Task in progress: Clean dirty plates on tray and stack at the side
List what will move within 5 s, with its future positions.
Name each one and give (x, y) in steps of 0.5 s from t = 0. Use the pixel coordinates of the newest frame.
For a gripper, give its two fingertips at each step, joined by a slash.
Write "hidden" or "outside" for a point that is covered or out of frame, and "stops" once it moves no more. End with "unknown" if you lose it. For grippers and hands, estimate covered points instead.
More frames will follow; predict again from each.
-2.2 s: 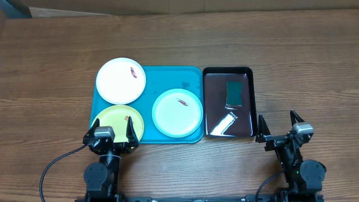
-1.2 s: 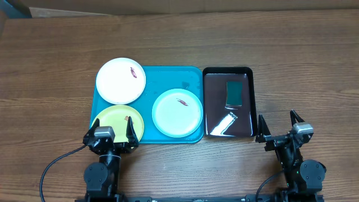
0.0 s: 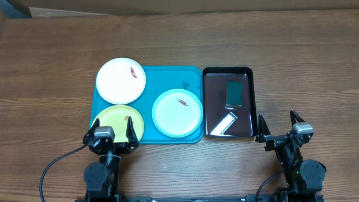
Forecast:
robot's left gripper: (99, 119)/(129, 118) (99, 119)/(129, 118) (100, 119)/(130, 118) (100, 119)/(130, 118) (86, 113)/(119, 110) (95, 82)/(130, 79) (140, 89)/(140, 89) (146, 122)/(161, 118) (155, 134)/(163, 131) (159, 135)/(169, 130) (162, 135)/(169, 130)

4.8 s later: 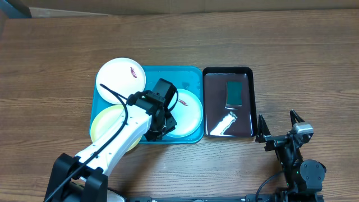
robot's left gripper: (160, 134)/(168, 129) (162, 134)/(167, 131) (161, 135)/(165, 132) (160, 135)/(165, 132) (161, 136)/(164, 133) (157, 127)/(157, 127) (148, 117)/(149, 116) (144, 116)/(156, 113) (144, 113)/(162, 110) (142, 114)/(168, 109) (148, 111)/(164, 108)
robot's right gripper: (261, 115)/(291, 111) (261, 115)/(291, 111) (261, 115)/(291, 111) (261, 115)/(291, 111) (261, 115)/(291, 111) (261, 115)/(291, 111) (261, 115)/(291, 111) (261, 115)/(291, 111) (261, 115)/(291, 111) (250, 122)/(275, 114) (259, 96)/(286, 97)

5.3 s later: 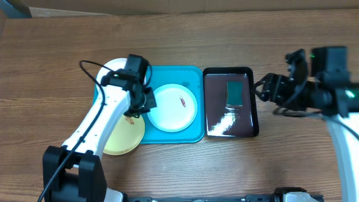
robot's right gripper: (252, 91)/(270, 96) (224, 97)/(246, 96) (225, 86)/(244, 86) (226, 87)/(246, 87) (229, 91)/(243, 91) (229, 92)/(245, 93) (262, 76)/(262, 76) (262, 85)/(262, 85) (256, 87)/(256, 87) (259, 86)/(259, 86) (257, 89)/(257, 89)

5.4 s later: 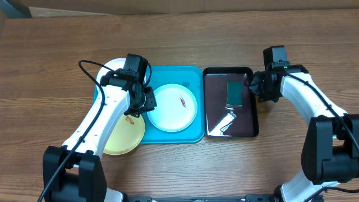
green sponge: (234, 94) (234, 94) (234, 94) (234, 94) (234, 94) (234, 94) (235, 92) (235, 84) (235, 72) (235, 61) (234, 63)
robot's left gripper: (143, 109)/(150, 107) (144, 109)/(150, 107) (148, 112)/(155, 111) (148, 113)/(157, 110) (148, 113)/(157, 110) (148, 113)/(157, 110) (150, 112)/(155, 110) (153, 109)/(153, 109) stops
robot's right gripper: (258, 92)/(258, 92) (231, 92)/(251, 96) (224, 91)/(245, 90) (225, 90)/(245, 90) (225, 93)/(243, 93) (230, 95)/(239, 95) (236, 92)/(236, 92) (237, 85)/(237, 85) (235, 72)/(235, 72) (239, 60)/(239, 60) (236, 66)/(236, 66)

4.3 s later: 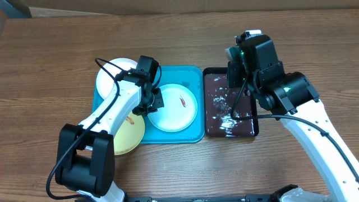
green sponge: (235, 62) (236, 59) (233, 69) (233, 77) hidden (235, 84) (234, 85) stops
robot's left gripper: (153, 109)/(153, 109) (154, 108)/(154, 108) (154, 107)/(154, 107) (154, 107)/(154, 107) (153, 107)/(154, 107) (144, 107)/(153, 105) (144, 111)/(150, 110) (145, 111)/(149, 110) (139, 106)/(148, 103) (144, 109)/(151, 107) (147, 109)/(149, 109)
robot's right gripper: (237, 66)/(237, 66) (239, 63)/(239, 63) (234, 67)/(234, 67) (237, 81)/(237, 81) (242, 81)/(242, 81) (236, 86)/(236, 86) stops

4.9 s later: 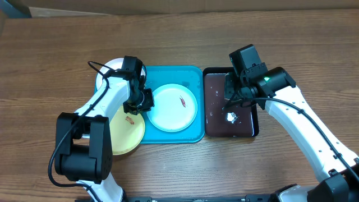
green sponge: (234, 86) (233, 87) (232, 90) (231, 94) (226, 93) (222, 90) (217, 87) hidden hidden (183, 95) (179, 100)
robot's right gripper: (236, 88)/(236, 88) (235, 88)/(235, 88) (233, 92)/(233, 92) (233, 96)/(233, 96) (231, 89)/(231, 89) (226, 94)/(226, 94) (222, 86)/(222, 86) (195, 80)/(195, 80) (189, 88)/(189, 88) (190, 92)/(190, 92) (187, 95)/(187, 95)

